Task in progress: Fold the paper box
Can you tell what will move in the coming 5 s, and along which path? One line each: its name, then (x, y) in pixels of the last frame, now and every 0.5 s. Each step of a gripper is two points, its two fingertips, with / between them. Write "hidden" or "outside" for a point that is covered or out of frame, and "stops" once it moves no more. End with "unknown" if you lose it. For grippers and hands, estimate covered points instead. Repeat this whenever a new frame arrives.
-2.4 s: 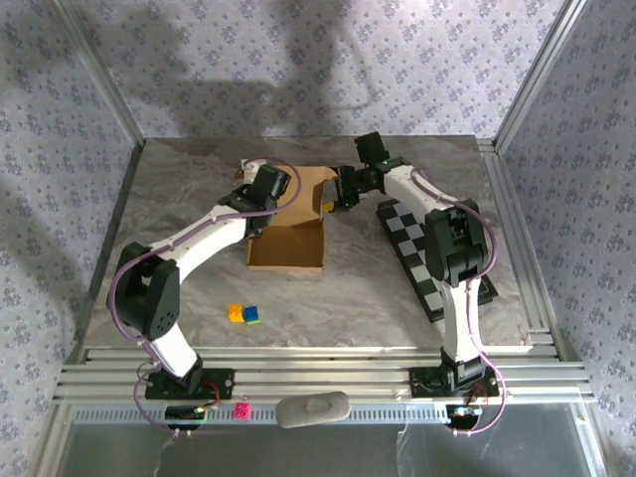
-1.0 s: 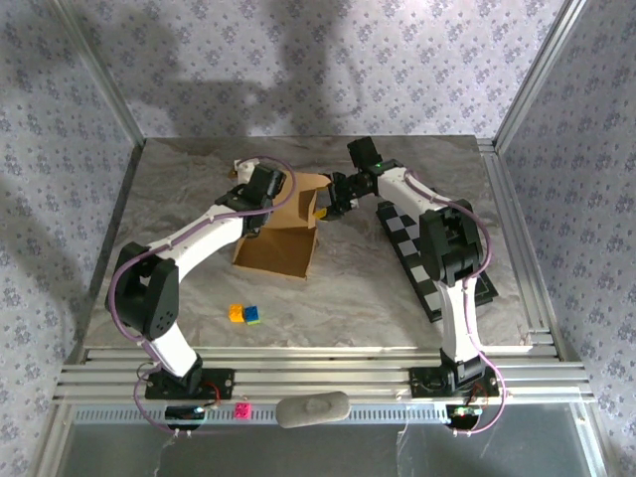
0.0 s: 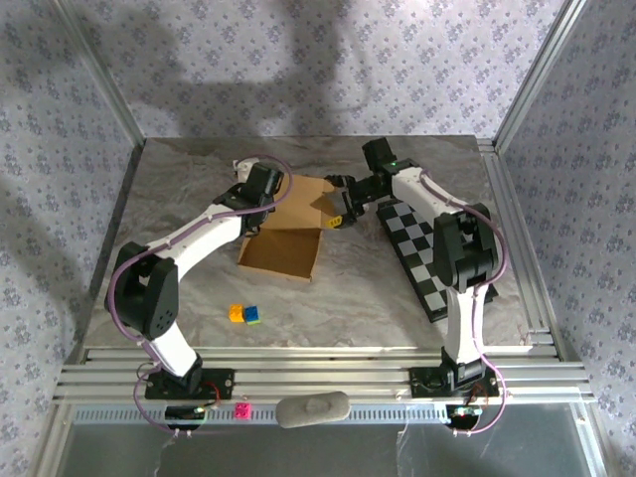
brown cardboard box: (286, 226) (287, 221) (287, 216) (288, 214) (288, 213) (289, 214) (289, 213) (289, 213) (291, 215) (287, 215) (284, 211)
robot's right gripper: (317, 196)/(325, 223) (333, 188)/(340, 215) (341, 176)/(346, 198) (357, 167)/(370, 180) (326, 187)/(340, 175) (324, 183)/(331, 178) (327, 182)/(327, 182) (321, 184)/(322, 184) (325, 187)/(325, 187) (321, 188)/(321, 189) (318, 201)/(319, 201)

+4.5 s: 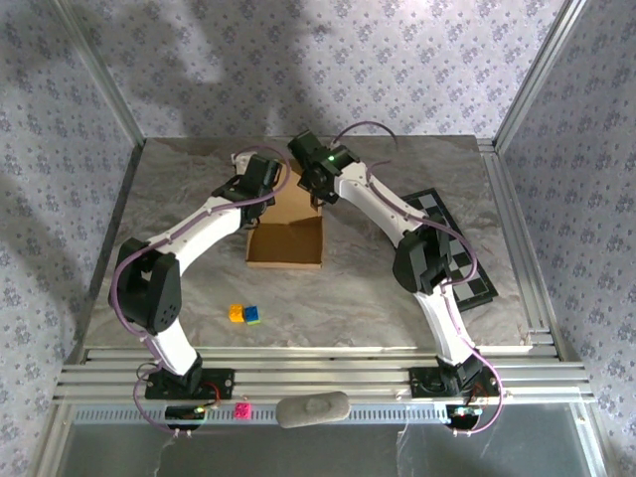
brown cardboard box: (287, 215) (284, 211) (278, 215) (271, 219) (268, 221) (267, 221) (267, 221) (269, 222) (274, 221) (279, 222) (280, 225)
robot's left gripper: (251, 190)/(251, 190) (247, 203)/(249, 203) (242, 214)/(262, 205) (224, 229)/(240, 207) (190, 182)/(209, 167) (215, 199)/(230, 180) (228, 204)/(236, 188) (233, 197)/(237, 187) (238, 198)/(239, 194) stops
robot's right gripper: (321, 188)/(321, 189) (318, 201)/(319, 201) (315, 198)/(315, 198) (311, 201)/(311, 201) (307, 202)/(307, 202) (306, 201)/(306, 201) (304, 200)/(305, 200) (305, 199)/(305, 199) (307, 198)/(307, 198) (302, 196)/(318, 193) (323, 159)/(345, 168)

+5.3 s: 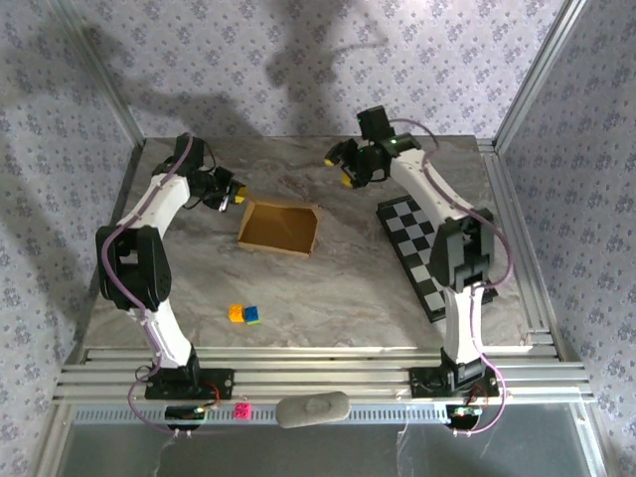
brown cardboard box: (279, 227) (279, 222) (278, 218) (277, 214) (280, 214) (283, 220) (283, 224) (282, 228) (281, 232) stops
robot's left gripper: (244, 194)/(245, 194) (245, 194)/(245, 193) (245, 193)/(245, 193) (242, 184)/(243, 183) (242, 181)/(243, 180) (245, 203)/(247, 198) (244, 228)/(248, 220) (241, 238)/(246, 230) (236, 248)/(246, 239) (237, 251)/(245, 245) (239, 251)/(244, 246)
robot's right gripper: (328, 163)/(341, 178) (310, 192)/(321, 209) (304, 200)/(313, 214) (304, 190)/(309, 202) (305, 192)/(308, 199) (309, 203)/(313, 208) (313, 216)/(317, 220) (317, 222)/(322, 225) (320, 228)/(328, 231) (310, 224)/(325, 229) (310, 241)/(318, 244)

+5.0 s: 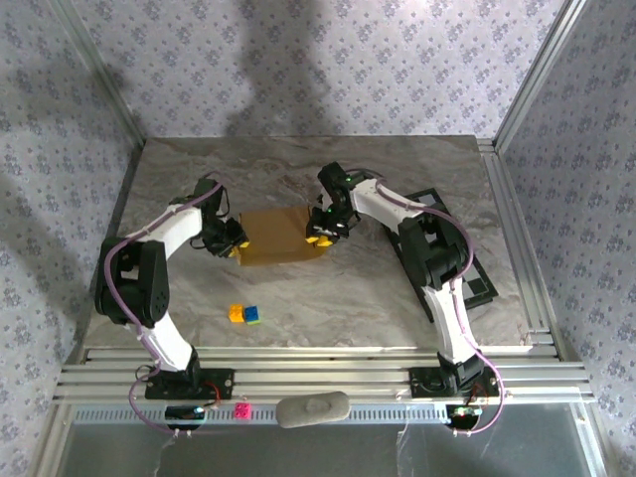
robot's left gripper: (239, 251)/(244, 246) (236, 253)/(245, 246) (227, 240)/(239, 232) (234, 242)/(244, 235) (233, 241)/(245, 233) (241, 249)/(253, 241) (245, 268)/(259, 261) (253, 261)/(260, 257) stops
robot's right gripper: (310, 241)/(318, 244) (312, 240)/(322, 243) (317, 234)/(328, 237) (318, 235)/(327, 237) (320, 237)/(326, 239) (321, 237)/(326, 238) (321, 237)/(326, 238) (321, 236)/(327, 238) (320, 235)/(329, 237) (321, 230)/(331, 233) (324, 227)/(331, 228)

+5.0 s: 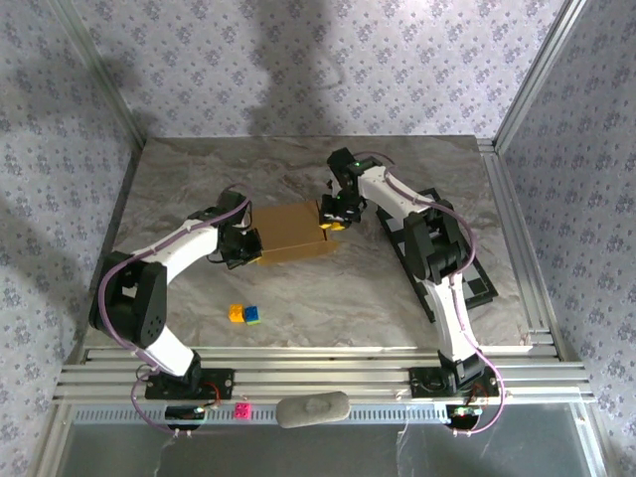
brown cardboard box: (289, 233) (288, 231) (289, 231) (291, 231) (288, 230) (286, 229) (285, 227) (279, 229) (276, 234) (273, 238) (270, 243)
robot's left gripper: (256, 257)/(256, 257) (255, 257)/(258, 256) (241, 240)/(258, 229) (232, 240)/(244, 222) (235, 238)/(247, 210) (252, 235)/(259, 210) (254, 230)/(257, 217) (247, 237)/(249, 223) (239, 245)/(241, 230) (238, 253)/(240, 238) (238, 254)/(240, 239)
robot's right gripper: (324, 227)/(331, 228) (325, 227)/(326, 228) (328, 230)/(328, 230) (331, 234)/(331, 234) (328, 234)/(328, 234) (326, 233)/(326, 234) (322, 223)/(332, 228) (333, 197)/(350, 201) (313, 234)/(325, 213) (289, 235)/(294, 214) (283, 252)/(287, 226)

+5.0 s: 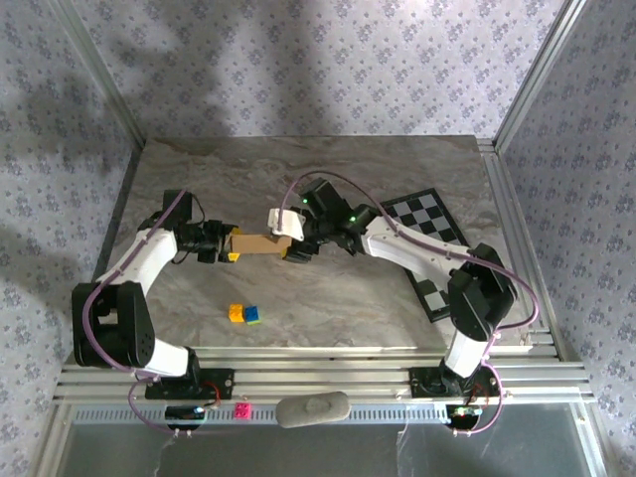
brown cardboard box: (270, 243) (270, 245) (270, 245) (283, 242) (297, 241) (304, 249) (304, 248) (306, 251) stops
robot's left gripper: (238, 254)/(240, 239) (238, 255)/(240, 240) (238, 258)/(240, 239) (226, 258)/(228, 223) (209, 219)/(221, 191) (240, 196)/(260, 183) (272, 175)/(286, 177) (283, 192)/(294, 196) (278, 199)/(286, 202) stops
robot's right gripper: (283, 252)/(287, 226) (283, 256)/(287, 231) (286, 253)/(289, 233) (291, 247)/(294, 231) (314, 252)/(320, 239) (317, 256)/(324, 251) (316, 253)/(323, 249) (317, 256)/(324, 251) stops

